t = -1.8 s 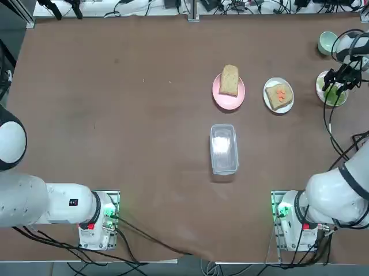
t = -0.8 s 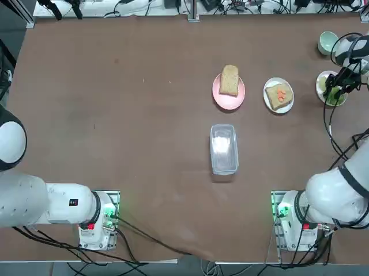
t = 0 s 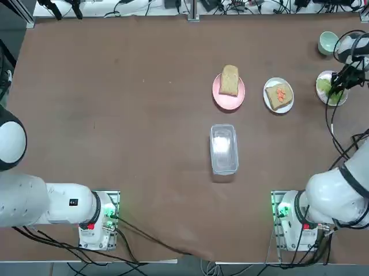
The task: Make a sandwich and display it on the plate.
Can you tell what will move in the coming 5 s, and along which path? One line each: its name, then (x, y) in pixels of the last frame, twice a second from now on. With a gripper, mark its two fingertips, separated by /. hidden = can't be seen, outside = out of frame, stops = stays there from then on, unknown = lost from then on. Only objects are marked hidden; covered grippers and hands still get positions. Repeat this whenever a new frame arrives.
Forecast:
green lettuce leaf: (330, 91) (340, 79) (332, 68) (312, 67) (295, 73) (283, 82) (280, 88) (279, 92) (280, 92) stops
right gripper: (330, 94)/(332, 95) (341, 82)/(342, 83) (334, 72)/(336, 72) (315, 70)/(317, 70) (298, 75)/(300, 76) (285, 84)/(287, 85) (282, 89)/(284, 89) (282, 92)/(284, 93) (283, 93)/(285, 93) (284, 95)/(287, 94) (283, 97)/(291, 93)

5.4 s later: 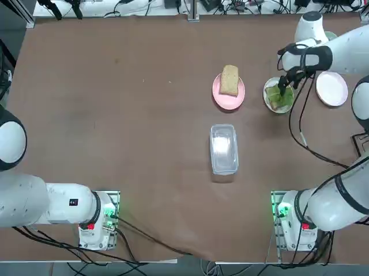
right gripper: (281, 95)/(295, 89) (289, 77)/(304, 70) (280, 59)/(295, 56) (262, 45)/(276, 42) (249, 46)/(260, 41) (236, 52)/(246, 44) (234, 60)/(239, 52) (232, 66)/(235, 60) (229, 72)/(232, 66) stops

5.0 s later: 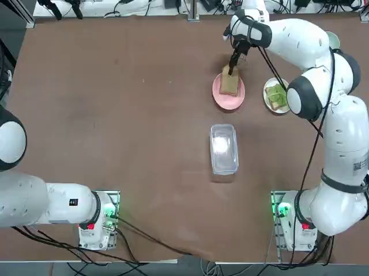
plain bread slice: (229, 81) (229, 81) (229, 82) (229, 83) (230, 83) (231, 82) (232, 81) (236, 74) (242, 64) (257, 55) (268, 55)
right gripper: (229, 75)/(232, 69) (230, 75)/(232, 70) (230, 76)/(232, 73) (231, 76)/(232, 74) (232, 75)/(233, 73) (234, 74)/(234, 72) (236, 73)/(236, 70) (240, 65)/(240, 63) (247, 54)/(248, 53) (263, 45)/(264, 43) (276, 44)/(277, 44)

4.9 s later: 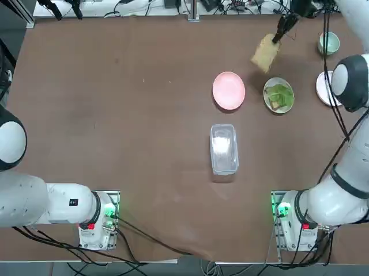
plain bread slice: (266, 53) (273, 61) (280, 69) (282, 77) (283, 83) (283, 87) (281, 90) stops
right gripper: (274, 42)/(275, 41) (282, 52)/(283, 52) (289, 62)/(291, 63) (291, 71)/(292, 72) (292, 77)/(293, 79) (292, 81)/(293, 83) (291, 84)/(292, 86) (292, 89)/(293, 90) (291, 90)/(292, 92) (292, 89)/(294, 91) (293, 86)/(296, 92)

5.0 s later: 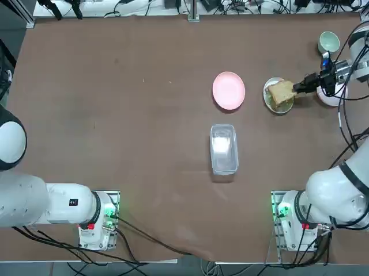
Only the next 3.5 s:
right gripper: (293, 86)/(296, 92) (296, 81)/(298, 88) (302, 75)/(304, 81) (310, 56)/(312, 60) (315, 32)/(322, 35) (316, 14)/(322, 16) outside outside

